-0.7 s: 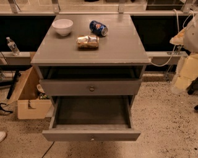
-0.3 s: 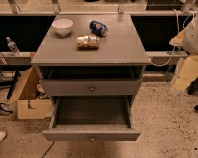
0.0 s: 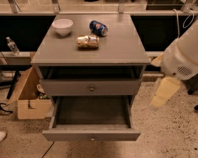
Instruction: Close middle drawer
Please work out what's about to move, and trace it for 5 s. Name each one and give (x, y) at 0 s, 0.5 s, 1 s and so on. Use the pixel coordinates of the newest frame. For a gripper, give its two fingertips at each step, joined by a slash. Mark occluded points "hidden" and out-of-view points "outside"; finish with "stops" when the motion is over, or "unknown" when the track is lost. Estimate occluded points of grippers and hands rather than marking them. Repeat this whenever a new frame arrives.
robot gripper: (151, 63)/(152, 108) (142, 77)/(141, 121) (135, 95)/(132, 136) (129, 111)/(125, 149) (123, 124)/(119, 149) (118, 136)/(116, 146) (117, 140)/(117, 142) (117, 146)/(117, 147) (116, 148)/(116, 149) (114, 144)/(114, 146) (112, 139)/(112, 140)

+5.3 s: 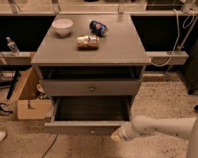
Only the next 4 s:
gray wooden drawer with knob: (92, 114) (92, 114) (92, 114) (92, 112) (93, 110) (93, 106) (93, 105) (93, 103) (93, 102)
robot gripper: (111, 136)/(112, 138) (111, 135)/(111, 136) (110, 131)/(110, 132) (109, 126)/(109, 128) (109, 121)/(109, 123) (110, 115)/(111, 117) (111, 112)/(111, 113) (112, 109)/(112, 111) (114, 108)/(114, 110)

